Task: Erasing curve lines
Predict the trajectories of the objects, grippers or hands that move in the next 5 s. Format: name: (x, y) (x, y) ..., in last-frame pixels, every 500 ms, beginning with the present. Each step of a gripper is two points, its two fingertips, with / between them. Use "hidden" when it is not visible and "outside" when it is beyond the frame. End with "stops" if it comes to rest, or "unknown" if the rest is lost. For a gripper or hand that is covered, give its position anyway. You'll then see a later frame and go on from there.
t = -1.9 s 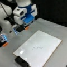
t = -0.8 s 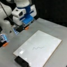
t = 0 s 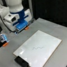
gripper: (19, 33)/(26, 27) (15, 38)/(23, 32) (12, 45)/(21, 39) (11, 51)/(20, 44) (12, 59)/(21, 50) (12, 60)/(20, 52) (12, 60)/(20, 52) (14, 59)/(21, 51) (17, 62)/(24, 54) (17, 63)/(24, 55) (17, 64)/(24, 56)

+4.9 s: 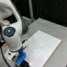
black whiteboard eraser: (22, 62) (22, 62) (22, 62) (22, 62) (22, 62) (22, 62) (22, 62) (22, 62) (22, 60) (22, 57) (24, 53)
gripper: (17, 64)/(24, 56) (18, 64)/(24, 56) (18, 65)/(25, 57) (18, 65)/(25, 57) (18, 66)/(25, 58) (18, 66)/(25, 58) (19, 66)/(25, 59) (20, 64)/(24, 60) (20, 64)/(24, 59) (19, 59)/(24, 55) (20, 54)/(25, 50)

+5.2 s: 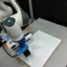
black whiteboard eraser: (25, 51) (31, 48) (31, 48) (31, 48) (30, 48) (30, 49) (31, 50) (33, 50) (35, 49) (37, 48) (40, 48)
gripper: (22, 52)/(27, 48) (28, 48)/(33, 45) (29, 48)/(34, 45) (28, 48)/(33, 45) (28, 48)/(32, 46) (28, 48)/(33, 46) (29, 49)/(34, 47) (30, 49)/(35, 47) (33, 48)/(38, 45) (35, 47)/(39, 45) (38, 48)/(42, 45)

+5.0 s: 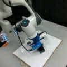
black whiteboard eraser: (40, 48) (42, 48) (43, 48) (45, 47) (47, 46) (46, 45) (43, 42) (37, 41) (32, 45) (27, 49) (24, 54)
gripper: (38, 48)/(42, 45) (39, 48)/(44, 45) (41, 47)/(45, 45) (42, 47)/(47, 44) (44, 46)/(49, 43) (45, 45)/(49, 43) (40, 41)/(45, 40) (35, 40)/(40, 39) (28, 46)/(33, 43) (25, 49)/(30, 45) (20, 55)/(25, 51)

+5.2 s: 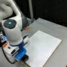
black whiteboard eraser: (22, 56) (23, 60) (24, 61) (25, 62) (25, 63) (24, 63) (24, 62) (24, 61) (24, 61) stops
gripper: (19, 58)/(24, 53) (20, 62)/(24, 57) (21, 64)/(25, 59) (22, 64)/(26, 59) (22, 64)/(26, 59) (21, 65)/(25, 60) (22, 63)/(26, 59) (21, 64)/(26, 58) (20, 65)/(27, 57) (17, 60)/(25, 52) (19, 50)/(26, 43)

